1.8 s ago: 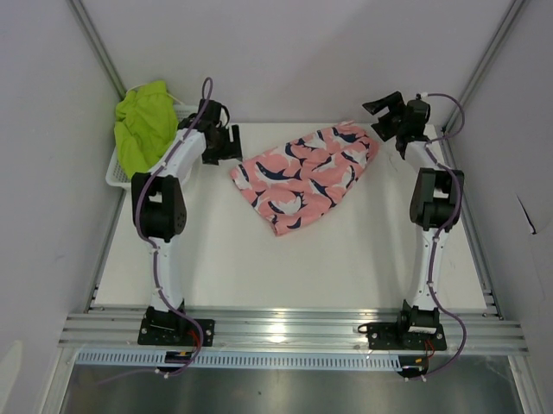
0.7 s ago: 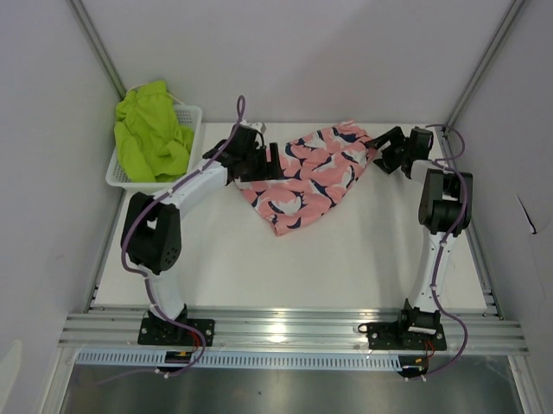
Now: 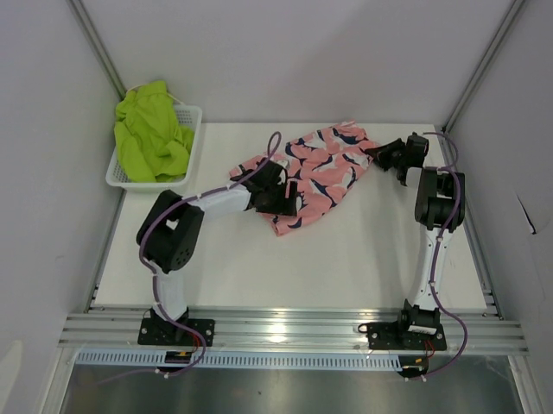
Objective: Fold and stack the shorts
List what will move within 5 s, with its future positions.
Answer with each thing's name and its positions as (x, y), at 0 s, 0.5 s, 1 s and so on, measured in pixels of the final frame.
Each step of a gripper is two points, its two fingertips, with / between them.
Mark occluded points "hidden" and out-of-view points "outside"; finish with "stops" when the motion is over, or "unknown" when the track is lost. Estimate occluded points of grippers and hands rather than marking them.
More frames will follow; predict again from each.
pink shark-print shorts: (304, 175) (304, 175) (304, 175) (304, 175) (304, 175) (305, 178) (305, 184) (305, 191) (302, 204) (296, 215) (293, 217)
robot's left gripper: (275, 212)/(296, 214) (275, 205)/(298, 216) (286, 215)/(301, 232) (286, 226)/(294, 238) (283, 224)/(291, 236) (286, 222)/(288, 225) (298, 246)/(298, 246) (297, 258)/(297, 258) (270, 259)/(270, 259) (258, 269)/(258, 269) (236, 262)/(247, 265)
robot's right gripper: (367, 152)/(367, 152) (367, 155)/(367, 155) (367, 154)/(367, 154) (366, 154)/(366, 154) (367, 155)/(367, 155) (367, 155)/(367, 155) (368, 157)/(368, 157) (374, 169)/(374, 169) (369, 203)/(369, 203) (377, 210)/(377, 211) (372, 206)/(386, 222)

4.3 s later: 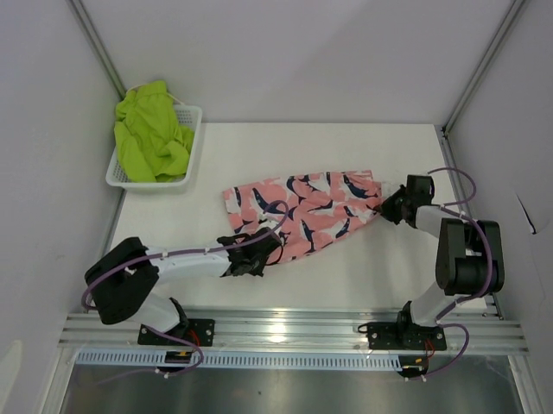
pink shark-print shorts: (297, 214) (294, 216) (293, 217) (285, 220) (262, 226) stops
robot's left gripper: (257, 265)/(257, 265) (246, 267)/(248, 267) (221, 254)/(235, 254) (221, 246)/(243, 245) (242, 233)/(263, 234) (287, 224)/(295, 226) (314, 227)/(314, 227) (324, 236)/(324, 236) (323, 238)/(323, 238) (315, 226)/(319, 229) (319, 183)/(329, 187)
robot's right gripper: (376, 209)/(376, 209) (370, 204)/(381, 218) (371, 203)/(384, 220) (368, 215)/(368, 215) (328, 245)/(348, 258) (334, 234)/(348, 249) (333, 222)/(348, 237) (334, 223)/(344, 232) (329, 231)/(346, 241) (351, 225)/(363, 235) (346, 216)/(352, 222)

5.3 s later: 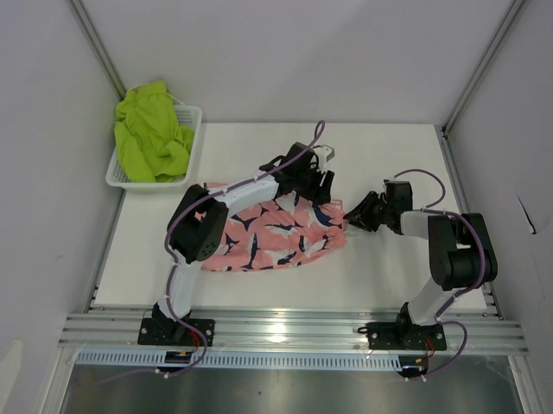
robot's left gripper: (316, 193)/(330, 201) (322, 196)/(333, 205) (328, 194)/(332, 198) (328, 201)/(334, 207) (323, 196)/(334, 208) (325, 184)/(336, 197) (326, 200)/(331, 208) (329, 205)/(330, 207) (331, 212)/(332, 213) stops
robot's right gripper: (345, 216)/(349, 220) (346, 214)/(346, 214) (345, 212)/(345, 212) (343, 213)/(343, 213) (342, 213)/(342, 213) (341, 213)/(341, 213) (341, 213)/(341, 213) (340, 213)/(340, 213) (340, 213)/(340, 213) (336, 208)/(344, 215) (341, 209)/(356, 221)

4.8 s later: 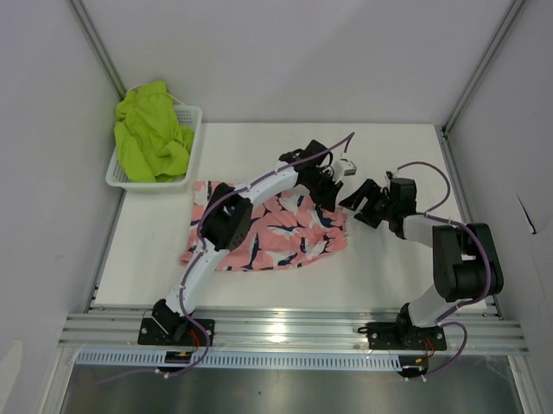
pink shark-print shorts: (260, 228) (260, 228) (260, 228) (261, 228) (262, 228) (268, 229) (278, 228) (283, 225) stops
robot's left gripper: (334, 211)/(334, 212) (334, 211)/(335, 212) (334, 211)/(335, 212) (334, 211)/(335, 213) (335, 211)/(338, 215) (324, 192)/(338, 206) (252, 181)/(274, 184) (226, 200)/(249, 197) (248, 211)/(264, 207) (287, 204)/(291, 203) (305, 203)/(306, 203)
robot's right gripper: (340, 203)/(354, 214) (342, 226)/(356, 239) (332, 227)/(341, 242) (330, 223)/(336, 232) (336, 235)/(338, 237) (342, 237)/(344, 239) (355, 232)/(358, 233) (362, 228)/(365, 229) (362, 228)/(365, 229) (365, 223)/(367, 225) (362, 220)/(364, 221)

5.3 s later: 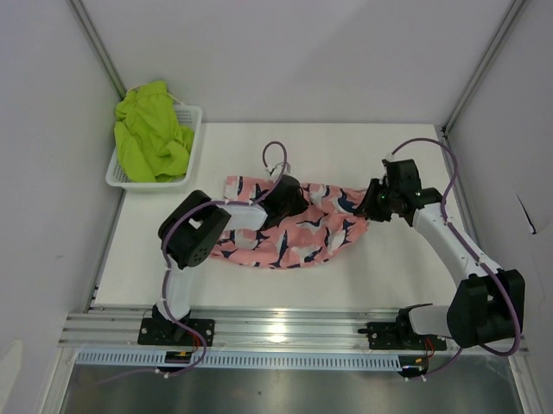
robot's left gripper: (308, 204)/(308, 204) (320, 209)/(322, 209) (294, 192)/(302, 189) (296, 236)/(296, 236) (310, 254)/(310, 254) (318, 263)/(318, 263) (323, 261)/(325, 261) (263, 229)/(272, 227) (234, 238)/(249, 234) (244, 234)/(252, 232) (244, 236)/(250, 234)
robot's right gripper: (356, 213)/(359, 214) (354, 202)/(356, 203) (364, 208)/(366, 209) (363, 210)/(366, 211) (363, 211)/(366, 212) (359, 202)/(361, 203) (356, 201)/(358, 202) (356, 202)/(358, 202) (356, 202)/(358, 203) (343, 200)/(346, 200) (310, 198)/(313, 198)

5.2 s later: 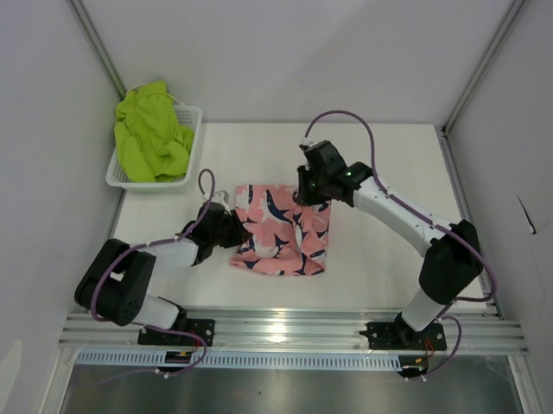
pink shark-print shorts: (282, 229) (277, 232) (275, 234) (275, 233) (275, 234) (270, 237) (270, 237) (270, 234) stops
robot's left gripper: (244, 237)/(250, 235) (244, 237)/(249, 236) (243, 239)/(248, 238) (243, 240)/(247, 239) (243, 241)/(246, 240) (238, 246)/(240, 245) (240, 246)/(240, 246) (242, 244)/(242, 244) (238, 245)/(248, 242) (224, 248)/(242, 244) (223, 234)/(239, 229)
robot's right gripper: (299, 202)/(302, 202) (271, 213)/(274, 212) (264, 224)/(267, 223) (248, 227)/(259, 224) (257, 208)/(270, 208) (272, 205)/(272, 205) (263, 218)/(263, 218) (249, 214)/(249, 214) (242, 214)/(242, 214) (239, 213)/(241, 213) (253, 213)/(254, 213)

